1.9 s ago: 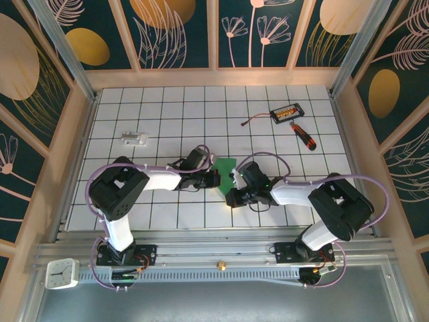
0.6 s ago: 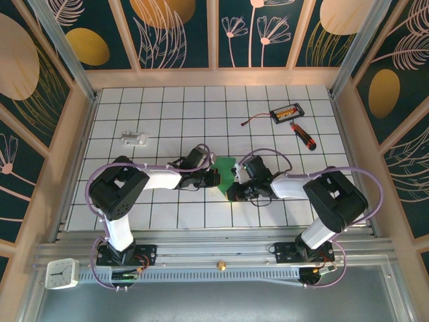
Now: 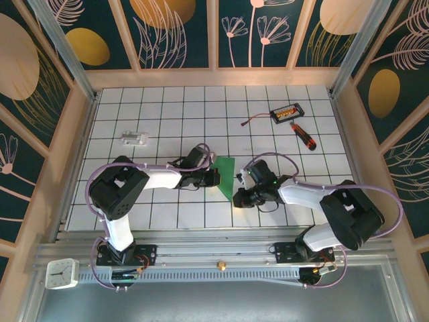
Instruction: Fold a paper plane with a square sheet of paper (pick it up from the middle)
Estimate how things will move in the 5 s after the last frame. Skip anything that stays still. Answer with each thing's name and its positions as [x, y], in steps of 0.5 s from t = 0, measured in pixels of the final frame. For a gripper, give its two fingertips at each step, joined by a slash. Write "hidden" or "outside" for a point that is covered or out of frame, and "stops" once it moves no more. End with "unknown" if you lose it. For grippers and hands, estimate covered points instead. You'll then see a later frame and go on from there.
robot's left gripper: [218, 180]/[218, 180] [218, 180]/[218, 180] [216, 178]/[220, 178] [221, 185]/[222, 185] [224, 189]/[224, 189] [225, 189]/[225, 189] [223, 187]/[223, 187] [218, 181]/[218, 181] [214, 177]/[214, 177] [209, 171]/[210, 171] [202, 169]/[202, 168]
robot's right gripper: [234, 204]/[234, 204] [227, 195]/[227, 195] stops

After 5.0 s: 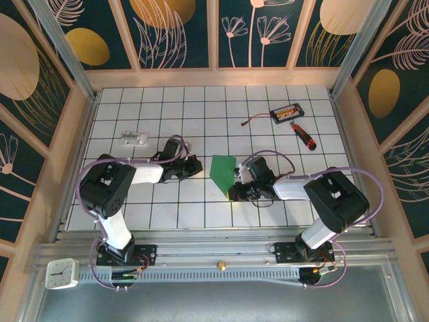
robot's left gripper: [202, 168]/[202, 168] [217, 180]/[217, 180] [215, 180]/[216, 180] [211, 175]/[211, 175] [202, 169]/[204, 168] [207, 175]/[212, 173] [208, 177]/[214, 175] [207, 179]/[214, 177] [209, 180]/[217, 177] [211, 178]/[219, 175] [207, 178]/[215, 175]
robot's right gripper: [229, 197]/[229, 197] [229, 197]/[229, 197] [229, 197]/[229, 197] [229, 197]/[229, 197] [231, 199]/[231, 199] [229, 185]/[230, 185] [233, 182]/[233, 182] [236, 177]/[236, 177] stops

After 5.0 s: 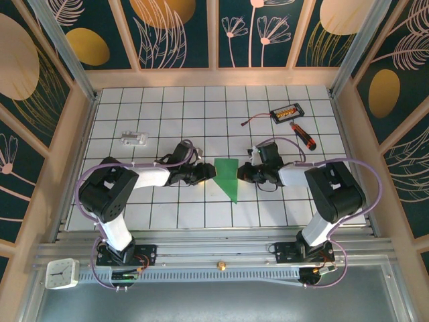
robot's left gripper: [207, 178]/[215, 175] [209, 178]/[217, 175] [213, 179]/[220, 175] [213, 179]/[221, 174] [213, 175]/[221, 171] [212, 178]/[220, 173] [215, 178]/[223, 173] [218, 176]/[223, 173] [218, 179]/[222, 177] stops

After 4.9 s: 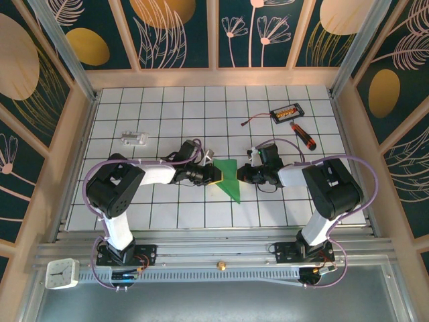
green folded paper: [227, 177] [228, 177] [221, 176] [215, 175] [214, 175] [215, 174] [218, 177] [222, 182] [226, 183] stops
robot's left gripper: [220, 180]/[223, 179] [220, 179]/[220, 179] [213, 175]/[213, 175] [212, 175]/[212, 175] [213, 176]/[213, 176] [214, 175]/[214, 175] [211, 174]/[217, 170] [205, 174]/[211, 169] [212, 178]/[215, 176] [220, 176]/[221, 175] [225, 175]/[225, 174]
robot's right gripper: [237, 176]/[237, 176] [237, 176]/[237, 176] [227, 171]/[235, 170] [219, 186]/[227, 182] [220, 185]/[226, 182] [222, 184]/[224, 182] [223, 188]/[224, 187] [228, 191]/[229, 191] [233, 192]/[234, 192] stops

